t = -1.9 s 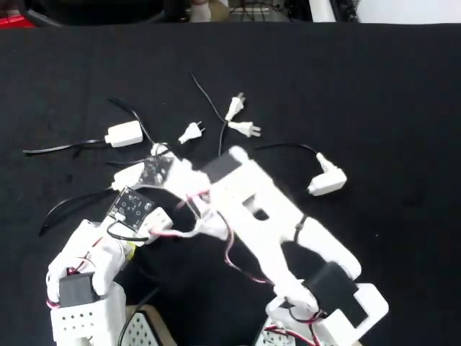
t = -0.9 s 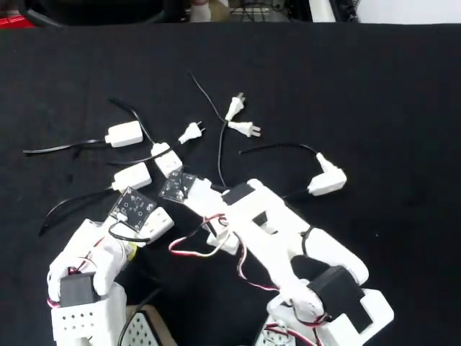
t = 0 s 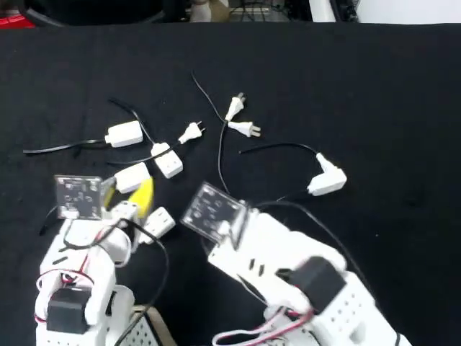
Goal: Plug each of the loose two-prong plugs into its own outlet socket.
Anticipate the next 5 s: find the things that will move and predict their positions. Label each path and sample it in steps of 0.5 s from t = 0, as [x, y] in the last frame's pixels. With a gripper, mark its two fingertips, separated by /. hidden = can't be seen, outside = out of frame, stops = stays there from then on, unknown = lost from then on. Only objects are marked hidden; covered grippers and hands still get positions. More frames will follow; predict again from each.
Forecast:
white two-prong plug with black cord: hidden hidden hidden hidden [215, 226] [215, 226] [215, 226] [213, 225] [213, 215] [216, 213] [218, 220]
left gripper: [115, 182]/[151, 177] [147, 192]/[180, 218] [143, 190]/[177, 214] [152, 189]/[187, 203] [138, 189]/[175, 192] [103, 194]/[136, 189] [86, 197]/[117, 189] [86, 197]/[117, 189] [87, 198]/[118, 190] [88, 200]/[116, 193] [87, 204]/[112, 199]
right gripper: [222, 241]/[236, 226] [212, 231]/[225, 216] [207, 229]/[221, 214] [219, 238]/[234, 223] [227, 234]/[243, 220] [223, 224]/[241, 213] [212, 220]/[232, 212] [207, 220]/[225, 214] [208, 214]/[221, 207] [210, 213]/[221, 205] [212, 221]/[222, 212]

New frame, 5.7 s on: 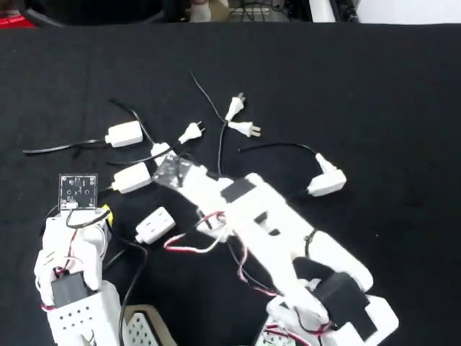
white two-prong plug with black cord: [222, 230] [220, 228] hidden hidden [180, 210] [189, 207] [190, 204] [183, 194] [190, 182] hidden hidden
left gripper: [86, 209]/[107, 206] [87, 210]/[108, 207] [88, 210]/[109, 209] [91, 202]/[116, 199] [99, 182]/[133, 174] [141, 188]/[177, 193] [143, 190]/[182, 196] [125, 186]/[162, 182] [110, 181]/[143, 174] [136, 180]/[169, 180] [138, 195]/[171, 192]
right gripper: [215, 231]/[225, 222] [217, 224]/[226, 216] [220, 216]/[229, 207] [209, 214]/[218, 205] [181, 217]/[189, 207] [189, 213]/[197, 203] [189, 210]/[197, 200] [184, 201]/[192, 191] [187, 191]/[196, 181] [172, 199]/[181, 189] [177, 197]/[186, 187]

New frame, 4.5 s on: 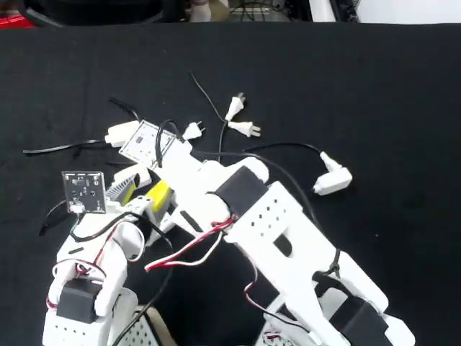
white outlet socket with black cord: [155, 225] [155, 225] [155, 225] [155, 225] [153, 227] [151, 229] [148, 235] stops
left gripper: [136, 180]/[169, 180] [138, 195]/[171, 192] [101, 207]/[126, 204] [65, 219]/[81, 215] [59, 224]/[73, 221] [61, 228]/[75, 225] stops
right gripper: [172, 199]/[181, 189] [177, 197]/[186, 187] [175, 198]/[183, 188] [172, 199]/[181, 189] [165, 206]/[174, 196] [158, 214]/[166, 205] [154, 220]/[163, 211] [151, 223]/[159, 214] [145, 241]/[153, 232] [142, 237]/[150, 228] [149, 224]/[158, 216]

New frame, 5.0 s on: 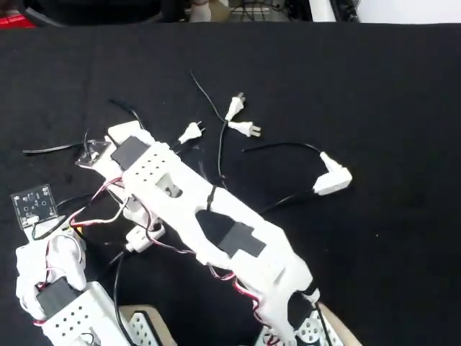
white two-prong plug with black cord: hidden hidden hidden hidden hidden [221, 231] [221, 231] [221, 231] [219, 230] [216, 213] [214, 192]
right gripper: [149, 224]/[158, 216] [149, 224]/[158, 216] [150, 225]/[159, 216] [150, 224]/[159, 216] [213, 220]/[223, 208] [228, 211]/[240, 197] [231, 217]/[247, 203] [223, 230]/[241, 218] [217, 230]/[234, 222] [216, 215]/[228, 206] [217, 196]/[221, 185]

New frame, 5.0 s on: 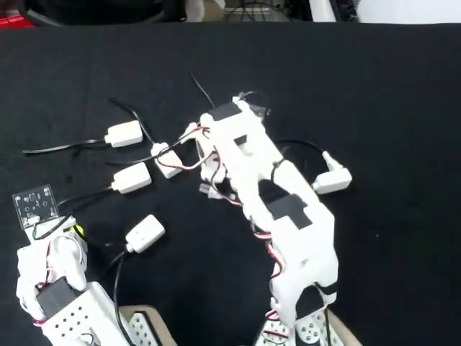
white two-prong plug with black cord: [214, 192] [213, 200] [212, 208] [211, 226] [211, 230] [214, 224] [218, 203] [218, 200] [231, 231] [235, 228] [235, 229]
right gripper: [217, 196]/[221, 185] [215, 204]/[219, 194] [213, 212]/[218, 202] [208, 223]/[218, 226] [207, 226]/[218, 230] [209, 222]/[220, 222] [213, 203]/[224, 197] [213, 200]/[224, 195] [226, 232]/[236, 227] [230, 231]/[240, 225] [230, 231]/[240, 225]

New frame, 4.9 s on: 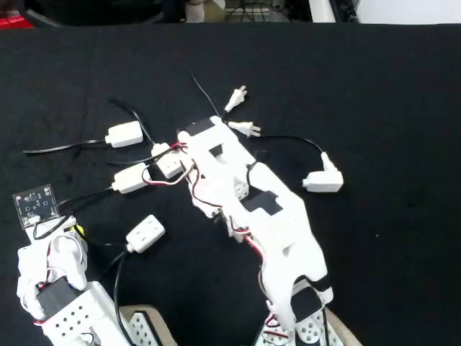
white two-prong plug with black cord: [235, 228] [237, 229] [234, 225] [213, 204] [168, 204] [155, 210] [152, 215] [148, 220] [149, 227] [159, 236] [181, 219]
white outlet socket with black cord: [145, 234] [145, 234] [145, 234] [145, 234] [145, 234] [145, 234] [143, 235] [141, 241] [144, 247] [153, 246] [174, 227]
right gripper: [230, 231]/[240, 225] [232, 232]/[242, 226] [229, 228]/[239, 222] [208, 208]/[218, 201] [164, 211]/[173, 203] [153, 219]/[161, 210] [149, 223]/[157, 214] [144, 228]/[153, 220] [146, 233]/[155, 225] [155, 238]/[164, 230] [178, 223]/[187, 214]

